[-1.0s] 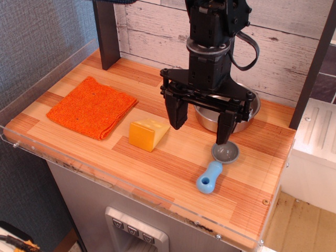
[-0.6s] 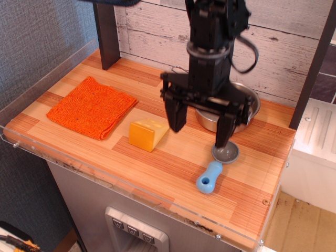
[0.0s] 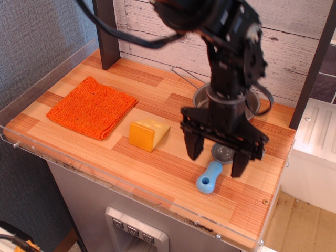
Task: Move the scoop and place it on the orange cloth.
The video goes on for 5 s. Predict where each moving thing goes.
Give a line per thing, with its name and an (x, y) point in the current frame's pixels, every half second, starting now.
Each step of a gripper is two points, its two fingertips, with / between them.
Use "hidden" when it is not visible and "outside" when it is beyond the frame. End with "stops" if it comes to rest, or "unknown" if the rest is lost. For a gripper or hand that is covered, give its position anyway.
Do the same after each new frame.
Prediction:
grey scoop with blue handle: (217, 166) (219, 165) (224, 162) (198, 140) (149, 84) (106, 82) (91, 87) (83, 101) (82, 104) stops
black robot gripper: (193, 159)/(236, 177) (203, 167)/(239, 186) (213, 167)/(230, 179) (186, 148)/(205, 157) (138, 92)/(156, 100) (96, 91)/(113, 98) (81, 95)/(98, 102) (76, 97)/(101, 105) (93, 90)/(124, 101) (124, 89)/(158, 99) (136, 92)/(171, 103)

